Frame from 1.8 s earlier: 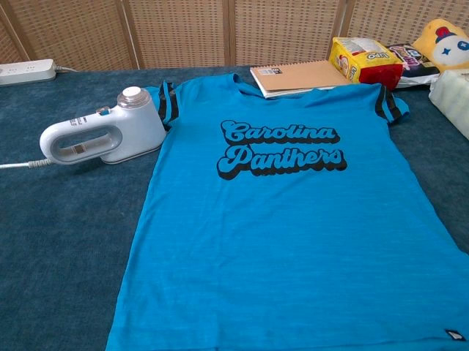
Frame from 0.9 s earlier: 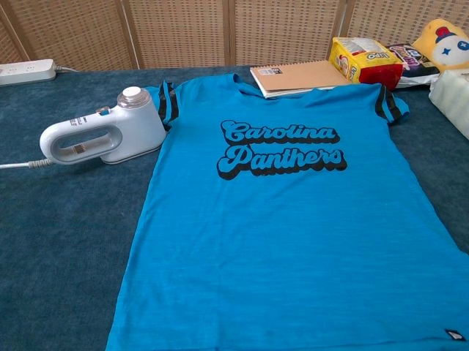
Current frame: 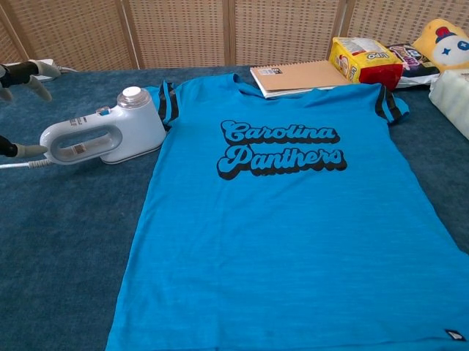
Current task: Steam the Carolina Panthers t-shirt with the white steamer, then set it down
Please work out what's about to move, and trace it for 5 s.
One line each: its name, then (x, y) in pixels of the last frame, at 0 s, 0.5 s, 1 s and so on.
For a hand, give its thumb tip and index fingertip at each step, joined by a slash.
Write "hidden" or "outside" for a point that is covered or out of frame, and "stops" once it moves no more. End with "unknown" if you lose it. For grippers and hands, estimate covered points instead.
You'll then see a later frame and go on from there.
white handheld steamer: (112, 130) (112, 130) (112, 130) (107, 129) (101, 128) (100, 127) (101, 126) (99, 127) (96, 122) (97, 108) (114, 101)
left robot hand: (46, 149)/(59, 74) (69, 148)/(76, 78) (81, 146)/(83, 80) (73, 141)/(73, 78) (74, 135)/(75, 77) (88, 134)/(94, 82) (87, 132)/(97, 94) (83, 132)/(94, 107) (81, 127)/(92, 104) (80, 110)/(92, 83) (95, 99)/(110, 72)

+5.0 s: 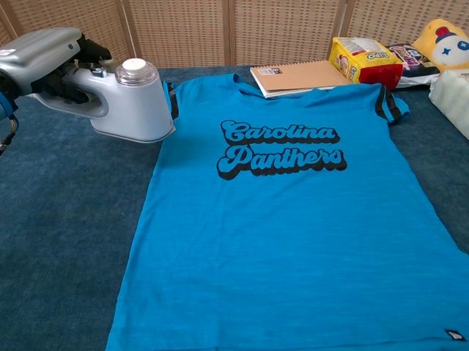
white handheld steamer: (114, 101) (121, 105) (101, 77) (82, 54) (71, 51) (68, 53) (64, 48) (63, 46) (61, 45) (57, 48) (50, 50)
left robot hand: (95, 99)/(110, 72) (101, 103)/(117, 75) (80, 77)/(94, 44) (59, 55)/(73, 19) (47, 51)/(60, 15) (45, 53)/(57, 17) (40, 47)/(54, 10) (39, 45)/(52, 8) (36, 45)/(49, 8) (32, 48)/(45, 10) (24, 51)/(34, 14)
right robot hand: outside outside outside outside outside (468, 250)/(457, 225) (468, 252)/(457, 227) (468, 256)/(452, 230) (468, 257)/(451, 232) (468, 260)/(442, 235) (459, 269)/(426, 243)

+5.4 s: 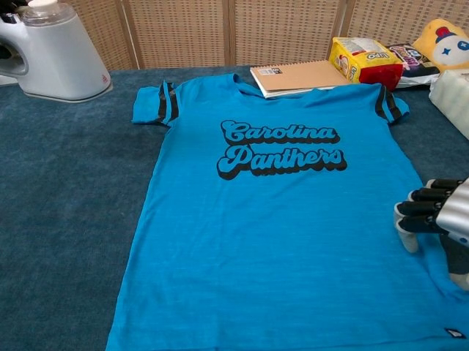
white handheld steamer: (44, 51) (43, 50) (51, 54) (64, 65) (108, 84) (180, 121) (237, 162) (224, 167) (212, 165) (243, 175) (230, 171)
left robot hand: (17, 54)/(25, 16) (16, 54)/(23, 15) (26, 57)/(34, 20) (41, 67)/(51, 31) (86, 84)/(99, 51) (159, 118)/(175, 89) (219, 153)/(235, 129) (204, 158)/(222, 136) (193, 155)/(213, 134) (224, 168)/(245, 146) (209, 159)/(227, 139)
right robot hand: (450, 276)/(413, 250) (430, 271)/(418, 260) (432, 267)/(431, 260) (430, 259)/(432, 252) (436, 244)/(440, 236) (434, 243)/(440, 235) (433, 238)/(439, 229) (434, 241)/(440, 232) (432, 243)/(438, 235) (440, 242)/(446, 233) (435, 244)/(440, 235)

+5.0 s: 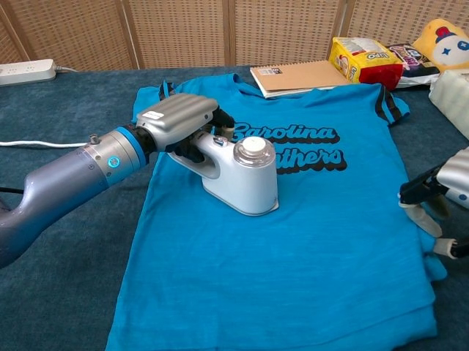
white handheld steamer: (230, 171) (228, 165) (227, 158) (228, 165) (228, 179) (231, 205) (222, 193) (208, 176) (216, 177) (225, 188) (222, 196)
left robot hand: (209, 159)/(227, 139) (207, 153)/(223, 132) (206, 148)/(220, 127) (204, 157)/(220, 135) (203, 173)/(223, 149) (202, 195)/(226, 170) (194, 180)/(215, 158) (183, 161)/(201, 141) (193, 164)/(213, 142) (201, 173)/(222, 151) (195, 178)/(217, 157)

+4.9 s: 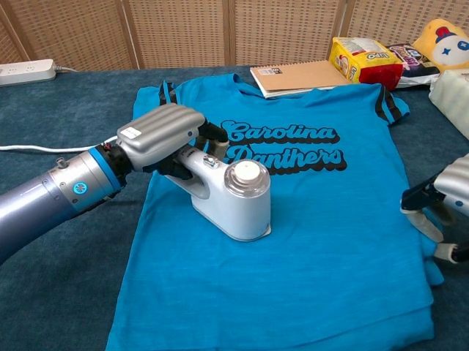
white handheld steamer: (224, 195) (218, 200) (223, 204) (213, 199) (194, 186) (204, 188) (215, 198) (193, 189) (164, 169) (125, 143) (93, 132)
left robot hand: (196, 177)/(218, 156) (191, 182)/(213, 160) (196, 186)/(217, 164) (185, 181)/(205, 160) (167, 172)/(186, 151) (177, 176)/(196, 155) (190, 183)/(212, 162) (168, 176)/(189, 154) (142, 154)/(162, 131) (100, 132)/(118, 104) (69, 121)/(84, 96)
right robot hand: (435, 249)/(441, 241) (432, 251)/(438, 242) (434, 250)/(440, 242) (434, 250)/(441, 241) (433, 250)/(439, 242) (435, 251)/(442, 243) (436, 250)/(443, 242) (435, 251)/(441, 243) (431, 249)/(437, 241) (421, 245)/(427, 236) (406, 243)/(411, 234)

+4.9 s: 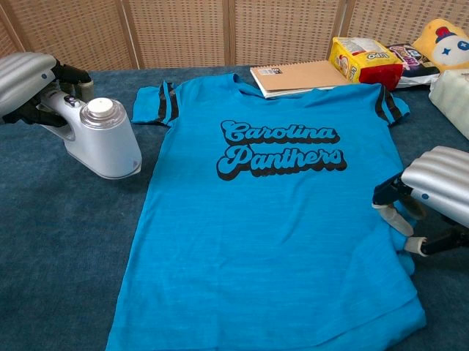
white handheld steamer: (95, 134) (82, 123) (94, 129) (103, 139) (105, 140) (106, 146) (103, 148) (95, 149) (84, 152) stops
left robot hand: (71, 123)/(87, 97) (60, 116)/(73, 91) (74, 125)/(85, 102) (83, 136)/(96, 112) (84, 143)/(105, 110) (89, 146)/(105, 90) (88, 148)/(100, 81) (78, 147)/(88, 78) (65, 151)/(73, 83) (57, 151)/(67, 80) (59, 154)/(72, 82)
right robot hand: (406, 243)/(411, 235) (406, 239)/(411, 230) (407, 234)/(413, 225) (411, 234)/(417, 225) (412, 235)/(418, 227) (411, 235)/(418, 226) (411, 236)/(418, 227) (410, 237)/(417, 229) (410, 243)/(417, 234) stops

